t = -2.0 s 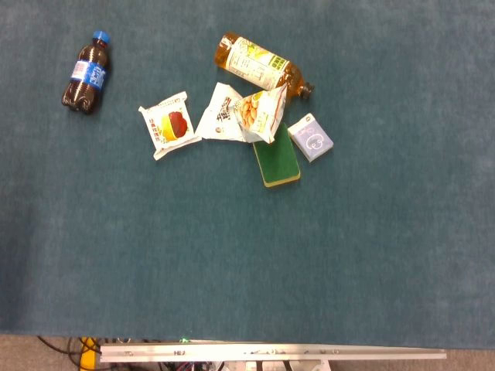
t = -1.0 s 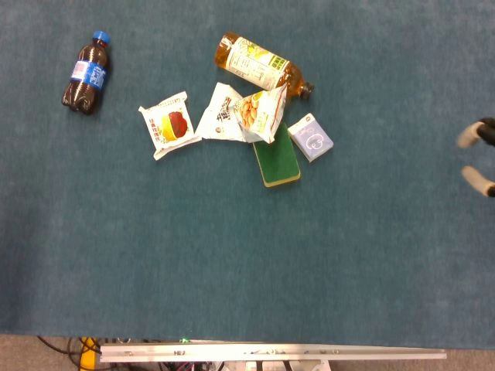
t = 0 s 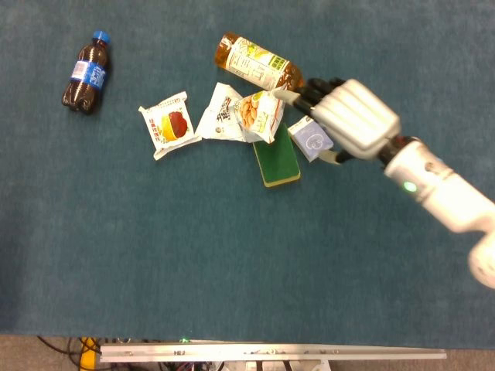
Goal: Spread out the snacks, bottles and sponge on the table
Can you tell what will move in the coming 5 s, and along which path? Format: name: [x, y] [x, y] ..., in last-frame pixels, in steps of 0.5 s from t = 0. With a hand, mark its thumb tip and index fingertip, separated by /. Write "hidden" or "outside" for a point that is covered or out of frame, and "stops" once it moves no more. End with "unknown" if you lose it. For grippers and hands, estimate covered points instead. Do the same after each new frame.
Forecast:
white peanut snack bag: [242, 114] [242, 114] [241, 114] [240, 114] [207, 153] [213, 228] [247, 235] [258, 238] stops
left robot hand: outside outside outside outside outside outside outside outside [75, 184]/[96, 144] [115, 168]/[143, 124] [141, 157]/[173, 102]
right robot hand: [320, 155]/[273, 93] [276, 145]/[228, 90] [275, 143]/[234, 97] [274, 138]/[244, 100] [255, 175]/[217, 140] [259, 241]/[213, 216] [273, 252]/[207, 219] [292, 231]/[229, 192] [363, 177]/[317, 114] [414, 163]/[379, 89] [434, 163]/[405, 86]

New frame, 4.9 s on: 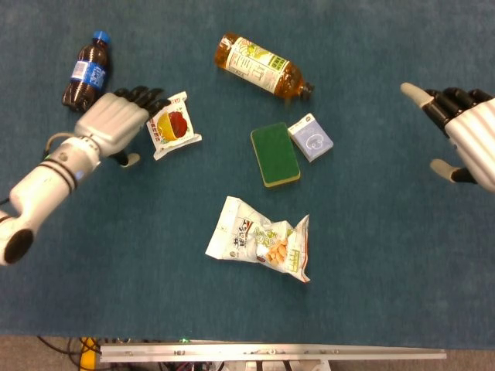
square pastry packet: [170, 125] [170, 125] [168, 135] [158, 145] [154, 178] [168, 218] [172, 225] stops
left robot hand: [138, 157]/[169, 102] [152, 155]/[186, 101] [154, 159]/[182, 117] [144, 168]/[170, 126] [140, 201]/[164, 158] [152, 237]/[179, 187] [143, 226]/[171, 165] [98, 214]/[125, 146] [62, 229]/[84, 156] [47, 245]/[68, 171] [43, 256]/[64, 181]
right robot hand: [432, 163]/[403, 87] [441, 163]/[414, 85] [446, 161]/[422, 82] [443, 161]/[418, 83] [441, 162]/[416, 84] [445, 163]/[421, 85] [442, 157]/[419, 78] [411, 140]/[387, 60] [356, 120]/[332, 43] [316, 107]/[295, 34] [304, 104]/[285, 34]

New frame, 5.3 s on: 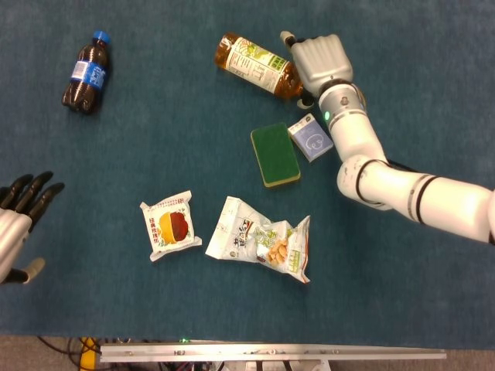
amber tea bottle: [261, 66] [261, 67] [261, 69] [264, 74] [267, 78] [267, 79] [267, 79] [267, 79] [269, 75] [244, 90] [203, 123]
left robot hand: [42, 261]/[63, 185] [47, 270]/[71, 195] [51, 276]/[77, 202] [54, 279]/[82, 205] [59, 281]/[88, 208] [60, 286]/[90, 214] [57, 290]/[87, 217] [55, 292]/[84, 219] [54, 294]/[83, 220] [59, 293]/[89, 220] [56, 296]/[85, 222]
right robot hand: [299, 104]/[283, 35] [291, 102]/[276, 39] [289, 103]/[275, 48] [301, 101]/[287, 51] [318, 103]/[308, 66] [309, 104]/[296, 50] [289, 105]/[275, 44] [282, 107]/[268, 52] [281, 102]/[271, 49] [257, 111]/[244, 64] [217, 142]/[199, 100]

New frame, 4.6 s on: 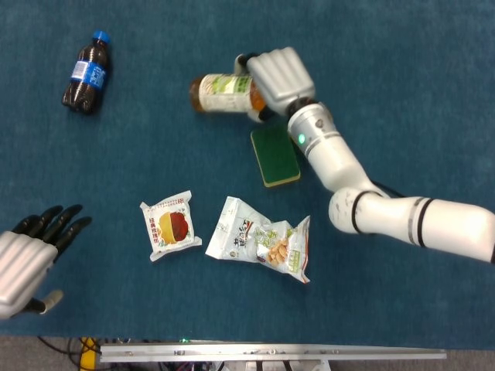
amber tea bottle: [237, 94] [194, 131] [184, 154] [189, 161] [189, 162] [189, 162] [189, 162] [189, 162] [188, 156] [181, 133] [161, 104]
left robot hand: [60, 293]/[90, 220] [55, 296]/[84, 222] [52, 297]/[80, 222] [59, 277]/[85, 203] [100, 252]/[130, 183] [144, 224]/[176, 160] [168, 198]/[193, 137] [174, 187]/[191, 135] [172, 179]/[183, 134] [167, 158]/[172, 113] [155, 129]/[151, 83]
right robot hand: [251, 114]/[237, 68] [208, 150]/[189, 108] [198, 158]/[174, 120] [221, 139]/[191, 95] [307, 108]/[280, 51] [391, 108]/[373, 39] [421, 121]/[408, 47] [431, 124]/[420, 51] [437, 126]/[428, 52] [440, 128]/[433, 53] [445, 129]/[439, 54]

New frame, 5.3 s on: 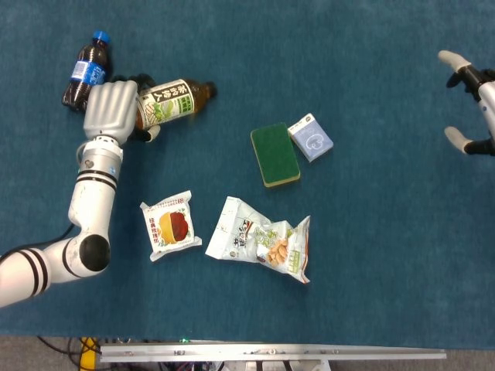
green and yellow sponge: [275, 155] [275, 155] [275, 155] [275, 155] [275, 155] [275, 155] [275, 155] [275, 155] [277, 155] [285, 153] [313, 132]
left robot hand: [158, 128]/[153, 82] [156, 126]/[151, 68] [163, 130]/[161, 65] [161, 158]/[171, 88] [123, 169]/[127, 94] [95, 184]/[95, 107] [81, 194]/[79, 117] [71, 199]/[68, 122] [69, 200]/[66, 122] [71, 201]/[68, 124] [73, 202]/[71, 125]
right robot hand: [447, 130]/[441, 55] [450, 131]/[443, 56] [456, 128]/[451, 53] [445, 140]/[431, 68] [398, 166]/[366, 92] [344, 180]/[297, 115] [310, 186]/[260, 129] [293, 187]/[244, 134] [293, 185]/[247, 134] [297, 178]/[258, 132] [324, 159]/[291, 106]

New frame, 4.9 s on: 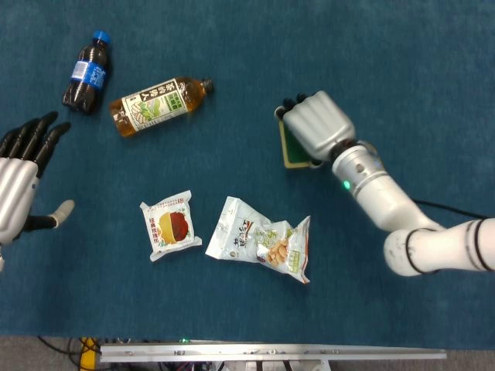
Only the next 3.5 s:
green and yellow sponge: [301, 138] [363, 112] [386, 113] [376, 116] [376, 121] stops
left robot hand: [72, 202]/[70, 124] [77, 204]/[77, 128] [80, 206]/[79, 129] [76, 206]/[74, 130] [67, 201]/[63, 124] [36, 193]/[25, 116] [9, 202]/[0, 126] [6, 211]/[0, 134]
right robot hand: [312, 164]/[278, 112] [371, 140]/[343, 82] [393, 141]/[365, 79] [383, 145]/[348, 77] [390, 141]/[361, 69] [432, 131]/[417, 46] outside outside

